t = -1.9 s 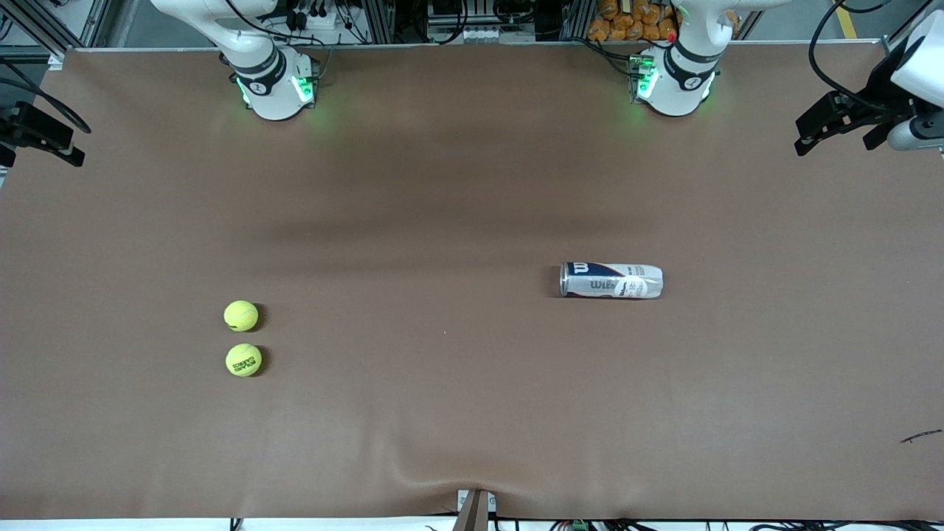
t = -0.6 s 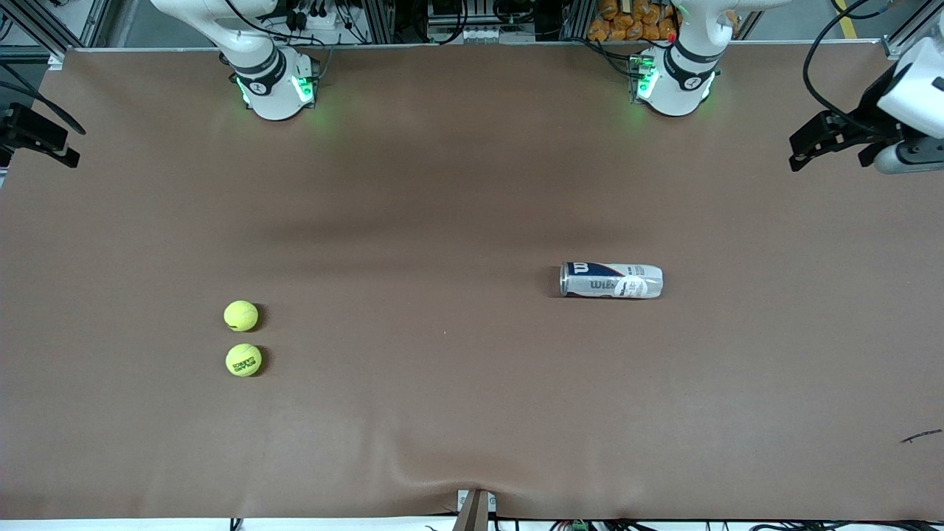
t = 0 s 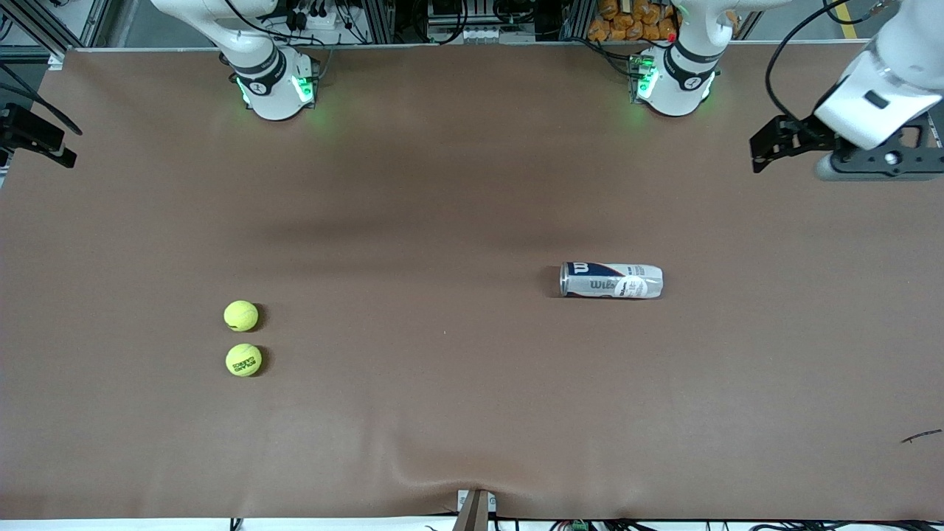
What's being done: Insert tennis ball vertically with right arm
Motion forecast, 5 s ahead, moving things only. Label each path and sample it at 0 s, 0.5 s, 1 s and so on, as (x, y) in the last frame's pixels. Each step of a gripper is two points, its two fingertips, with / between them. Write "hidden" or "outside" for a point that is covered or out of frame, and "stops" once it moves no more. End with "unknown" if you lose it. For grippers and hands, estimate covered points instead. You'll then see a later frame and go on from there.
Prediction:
robot's left gripper: (754, 168)/(817, 168) (699, 177)/(758, 183) (632, 207)/(682, 223) (600, 215)/(641, 240) (592, 231)/(616, 266) (613, 245)/(624, 284) (612, 252)/(621, 290) (608, 254)/(614, 292) (606, 256)/(608, 293) stops

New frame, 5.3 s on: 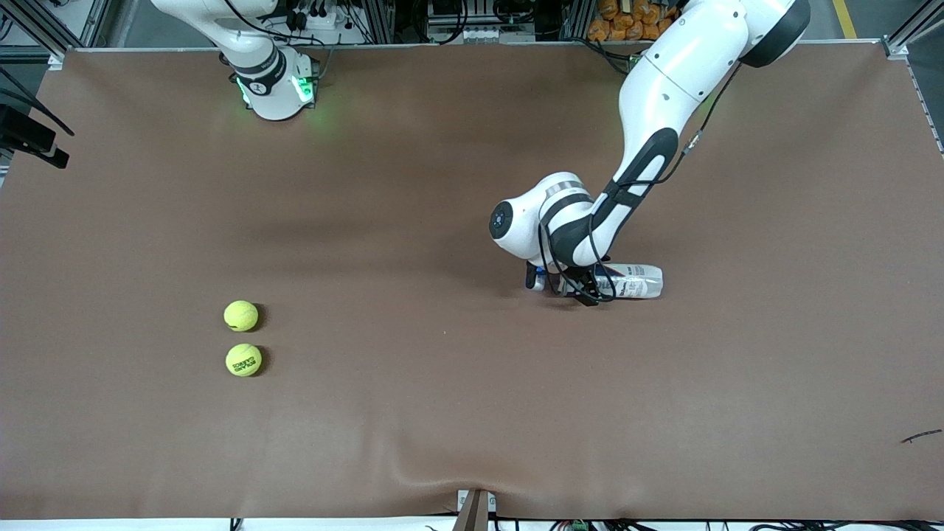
white and blue tennis ball can: (611, 280) (578, 273) (546, 266) (498, 257) (427, 251) (391, 263) (388, 271) (392, 273) (396, 276) stops
robot's left gripper: (606, 260)/(605, 296) (605, 266)/(604, 297) (564, 262)/(565, 292) (489, 237)/(496, 264) (414, 238)/(429, 264) (376, 253)/(389, 283) (380, 261)/(394, 291) (391, 267)/(402, 296) stops
robot's right gripper: (2, 161)/(65, 163) (4, 163)/(67, 165) (4, 164)/(67, 165) (7, 167)/(69, 169) (19, 195)/(79, 197) (64, 250)/(118, 253) (133, 311)/(182, 311) (177, 351)/(221, 350) (203, 362)/(245, 360) (216, 361)/(256, 359) (226, 359)/(257, 357)

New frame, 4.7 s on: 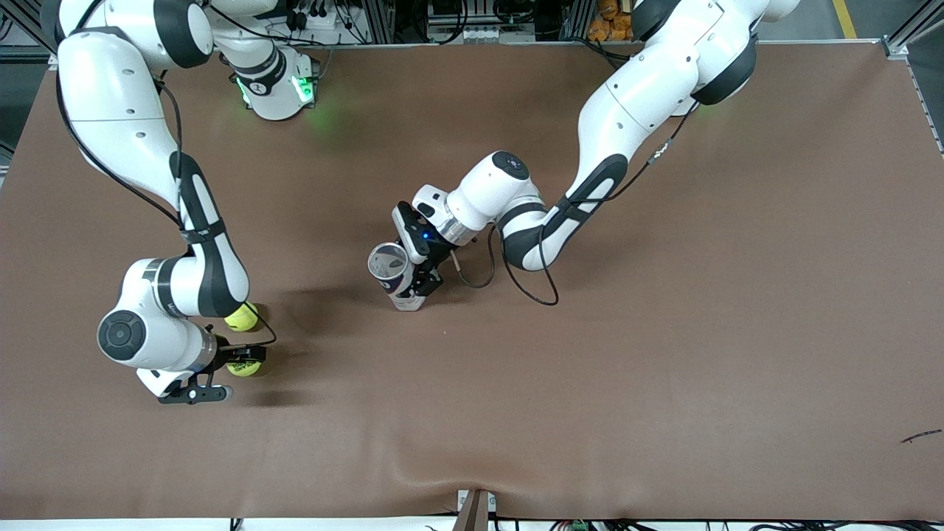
yellow tennis ball: (243, 360) (243, 361) (257, 352) (303, 325) (356, 287) (370, 271) (382, 264) (389, 264) stops
robot's right gripper: (218, 360)/(258, 358) (227, 361)/(255, 359) (241, 350)/(269, 351) (294, 315)/(322, 326) (345, 277)/(372, 291) (356, 263)/(384, 277) (366, 255)/(394, 269) (358, 252)/(397, 275) (301, 283)/(338, 306) (203, 322)/(247, 330) (216, 322)/(257, 328)

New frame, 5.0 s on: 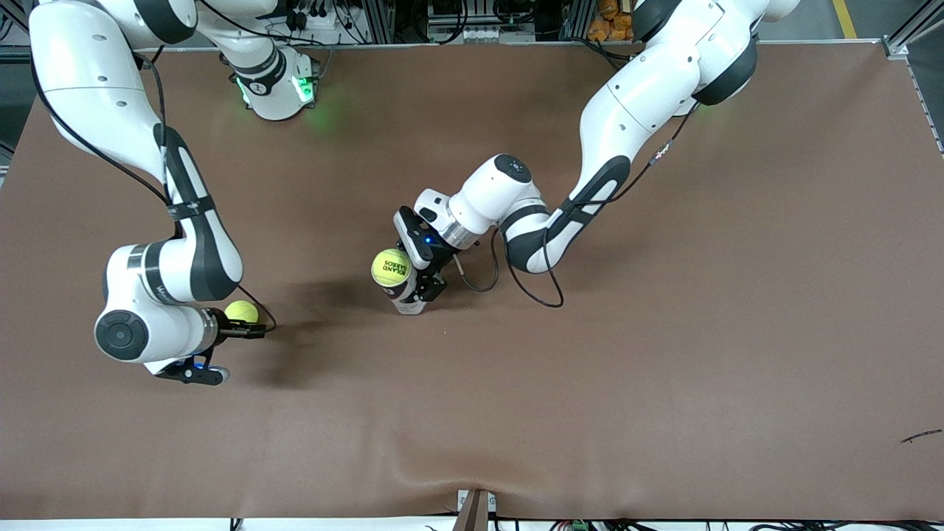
yellow tennis ball: (240, 316) (242, 316) (244, 320) (252, 319) (285, 297) (330, 280) (375, 263) (384, 270) (394, 273) stops
robot's right gripper: (215, 322)/(256, 328) (217, 318)/(257, 323) (227, 315)/(255, 317) (231, 322)/(258, 327) (279, 288)/(306, 300) (346, 256)/(371, 274) (364, 252)/(390, 269) (370, 262)/(395, 279) (363, 260)/(399, 284) (284, 311)/(319, 336) (188, 352)/(230, 362)

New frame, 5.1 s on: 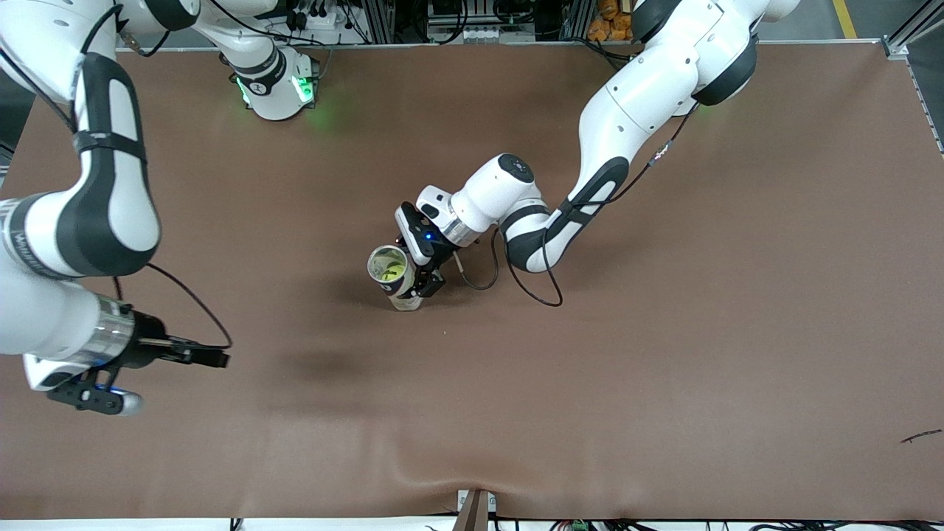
robot's left gripper: (390, 265)/(403, 297) (392, 262)/(406, 296) (395, 264)/(410, 299) (410, 270)/(426, 304) (421, 269)/(437, 302) (429, 270)/(445, 302) (460, 298)/(483, 329) (499, 332)/(534, 356) (604, 351)/(652, 365) (704, 317)/(765, 320) (767, 234)/(825, 226)
robot's right gripper: (179, 352)/(222, 361) (81, 310)/(137, 308) (5, 206)/(68, 205) (39, 167)/(102, 169) (5, 169)/(75, 171) (4, 170)/(74, 171) outside/(62, 168) stops

